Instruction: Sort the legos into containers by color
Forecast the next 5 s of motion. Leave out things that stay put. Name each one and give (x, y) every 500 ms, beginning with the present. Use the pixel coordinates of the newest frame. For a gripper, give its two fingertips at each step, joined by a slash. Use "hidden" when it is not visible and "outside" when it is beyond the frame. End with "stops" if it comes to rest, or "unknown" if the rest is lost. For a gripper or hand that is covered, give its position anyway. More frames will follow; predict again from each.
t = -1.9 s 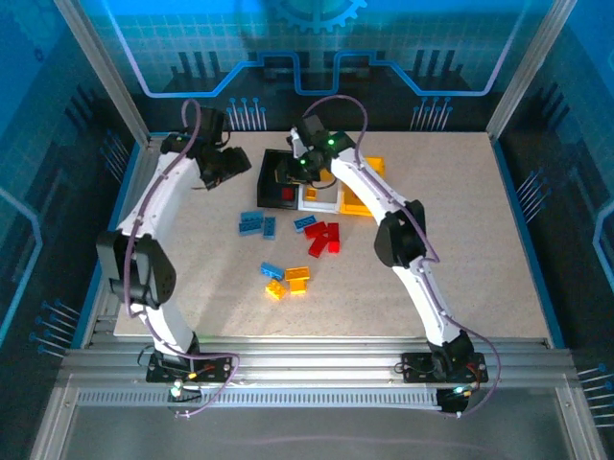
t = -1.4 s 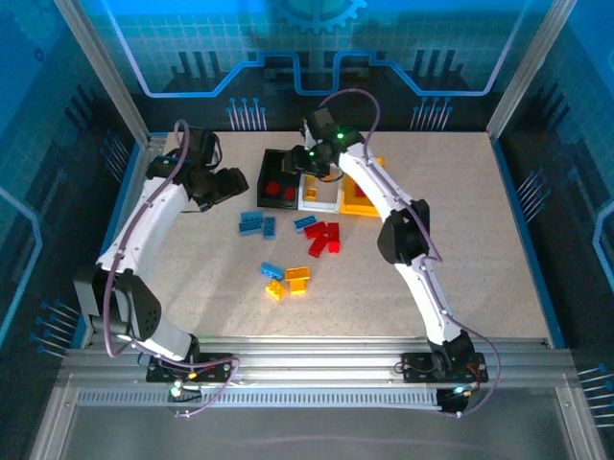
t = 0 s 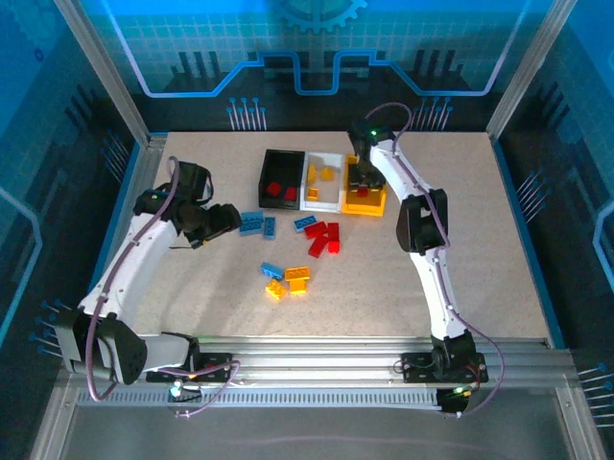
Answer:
small red lego brick: (363, 191) (363, 190) (335, 189) (301, 188) (273, 187) stops
robot's left gripper: (212, 237)/(236, 225) (212, 238)/(235, 226) (213, 245)/(236, 233) (220, 261)/(243, 248) (227, 274)/(250, 261) (244, 266)/(267, 255) (245, 271)/(268, 260) (242, 278)/(266, 267) (241, 280)/(265, 269) (241, 283)/(264, 272) (239, 285)/(263, 274)
robot's right gripper: (356, 190)/(370, 190) (358, 191)/(367, 191) (356, 182)/(365, 181) (293, 172)/(301, 171) (277, 177)/(292, 179) (305, 208)/(324, 207) (325, 245)/(342, 243) (330, 247)/(345, 244) (334, 244)/(343, 243) (324, 223)/(336, 223) (331, 241)/(347, 237)

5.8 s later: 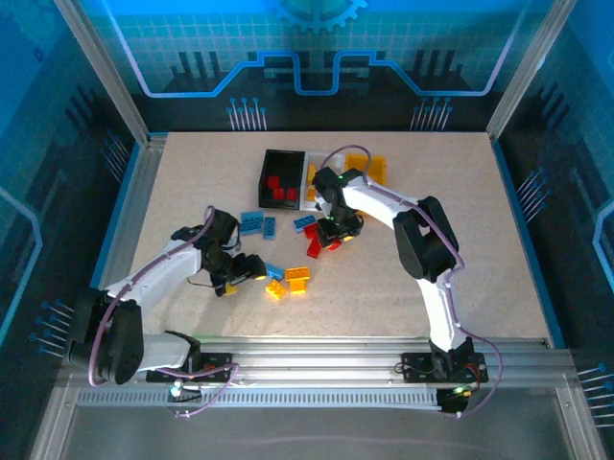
small red lego brick: (334, 243) (334, 245) (324, 236) (278, 192) (271, 192) (270, 193) (270, 193) (270, 193) (270, 193) hidden hidden
blue lego brick: (272, 271) (272, 271) (272, 271) (272, 271) (272, 271) (272, 271) (273, 271) (275, 270) (277, 269) (280, 266) (292, 249)
robot's left gripper: (238, 289)/(262, 278) (239, 288)/(262, 276) (240, 286)/(264, 275) (240, 283)/(264, 272) (239, 279)/(262, 266) (258, 277)/(280, 266) (263, 274)/(280, 266) (265, 271)/(277, 266) (273, 262)/(287, 256) (273, 264)/(284, 261) (286, 243)/(293, 241)
robot's right gripper: (328, 246)/(344, 240) (331, 249)/(342, 245) (324, 244)/(335, 241) (276, 188)/(288, 189) (285, 192)/(302, 193) (318, 245)/(336, 242) (318, 255)/(336, 251) (319, 254)/(338, 250) (324, 255)/(342, 250) (326, 258)/(345, 254) (330, 256)/(349, 252)

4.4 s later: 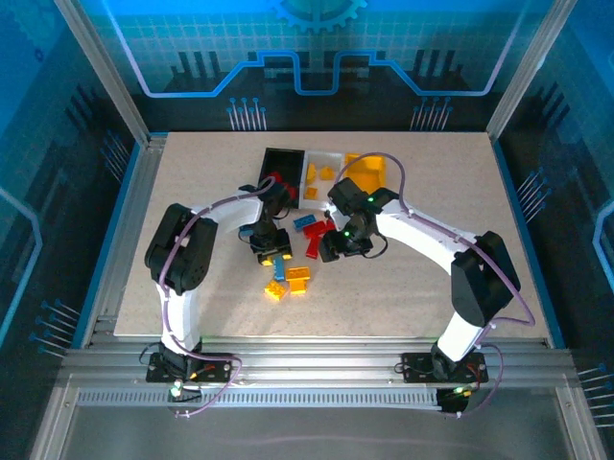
blue lego brick: (278, 268) (287, 258) (315, 212) (367, 177) (370, 181) stops
long yellow lego brick: (297, 274) (307, 271) (309, 270) (309, 270) (309, 270) (309, 270) (309, 270) (310, 269) hidden hidden hidden
robot's left gripper: (273, 264)/(286, 260) (283, 252)/(290, 250) (308, 206)/(314, 202) (360, 172)/(364, 167) (356, 167)/(366, 157) (292, 186)/(312, 176) (231, 264)/(251, 251) (227, 264)/(247, 250) (229, 267)/(248, 254) (231, 269)/(251, 256) (240, 285)/(264, 273)
robot's right gripper: (326, 258)/(345, 254) (328, 257)/(346, 253) (370, 240)/(389, 245) (379, 255)/(396, 263) (383, 265)/(401, 273) (326, 266)/(346, 262) (303, 273)/(320, 259) (303, 273)/(317, 259) (319, 277)/(328, 270) (336, 241)/(345, 239) (307, 178)/(317, 178)

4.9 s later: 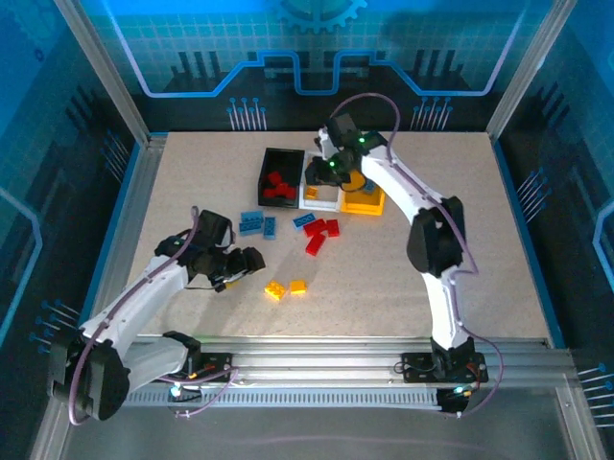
small yellow lego brick: (297, 287) (297, 287) (297, 287) (297, 287) (297, 287) (291, 285) (288, 285) (289, 284) (300, 262) (313, 232) (326, 202)
studded yellow lego brick: (275, 289) (275, 289) (275, 289) (277, 284) (278, 279) (278, 277) stops
robot's left gripper: (238, 280)/(260, 268) (247, 300)/(276, 282) (260, 306)/(283, 280) (264, 304)/(277, 289) (267, 290)/(277, 280) (247, 245)/(257, 233) (237, 259)/(249, 245) (233, 268)/(244, 254) (245, 274)/(260, 259) (258, 274)/(275, 259) (267, 278)/(284, 265)
robot's right gripper: (309, 183)/(318, 183) (314, 192)/(332, 192) (328, 252)/(346, 248) (323, 270)/(340, 264) (313, 298)/(322, 279) (298, 300)/(298, 278) (291, 294)/(291, 273) (288, 289)/(289, 275) (304, 240)/(309, 228) (314, 187)/(325, 176) (330, 203)/(347, 190)

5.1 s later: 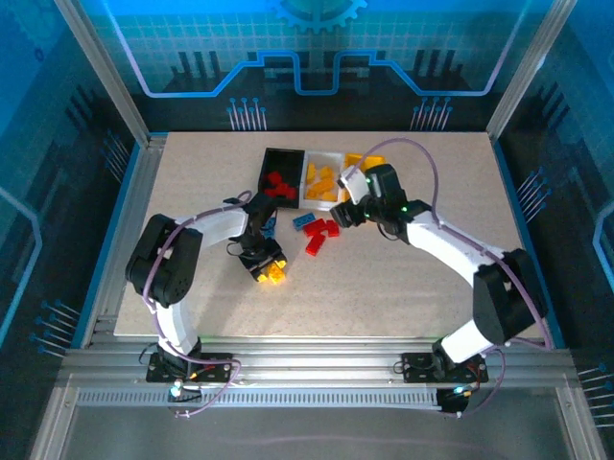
studded yellow lego brick: (275, 274) (282, 245) (307, 189) (325, 178) (326, 178) (326, 178) (326, 178) (326, 178) (326, 178) (326, 178) hidden
long red lego brick: (316, 244) (316, 244) (316, 244) (316, 244) (316, 244) hidden hidden (327, 243) (319, 237) (301, 211) (284, 172)
robot's left gripper: (267, 278)/(280, 269) (279, 260)/(287, 255) (303, 178)/(310, 170) (309, 176)/(327, 160) (241, 193)/(263, 177) (223, 225)/(246, 209) (224, 235)/(247, 220) (222, 245)/(246, 230) (221, 244)/(244, 229) stops
robot's right gripper: (335, 209)/(353, 195) (340, 228)/(359, 219) (341, 243)/(362, 241) (324, 254)/(346, 250) (307, 249)/(330, 247) (314, 243)/(329, 245) (327, 256)/(340, 256) (316, 245)/(339, 244) (326, 244)/(334, 243) (279, 192)/(287, 192) (296, 201)/(314, 200)

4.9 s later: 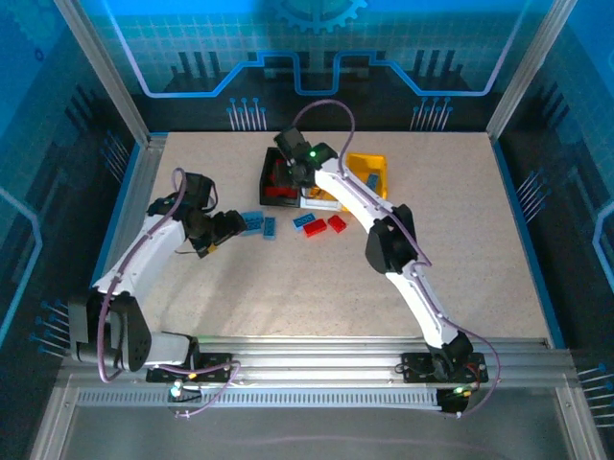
red lego brick: (337, 224) (337, 224) (324, 213) (302, 195) (281, 176) stops
blue lego brick: (270, 228) (270, 228) (270, 228) (270, 228) (270, 228) (270, 228) (270, 229) (270, 229) hidden hidden (359, 193)
robot's left gripper: (217, 246)/(241, 231) (219, 248)/(243, 233) (219, 257)/(243, 241) (219, 257)/(242, 241) (221, 260)/(244, 243) (219, 262)/(243, 245) (211, 245)/(233, 226) (208, 253)/(231, 235) (209, 240)/(234, 224) (222, 215)/(252, 205) (231, 215)/(262, 213)
robot's right gripper: (281, 181)/(298, 181) (332, 222)/(351, 218) (332, 230)/(349, 224) (339, 232)/(346, 229) (292, 187)/(299, 186) (278, 181)/(294, 178) (259, 234)/(280, 226) (265, 233)/(281, 227) (289, 234)/(297, 231) (357, 172)/(365, 172) (355, 179)/(374, 180)

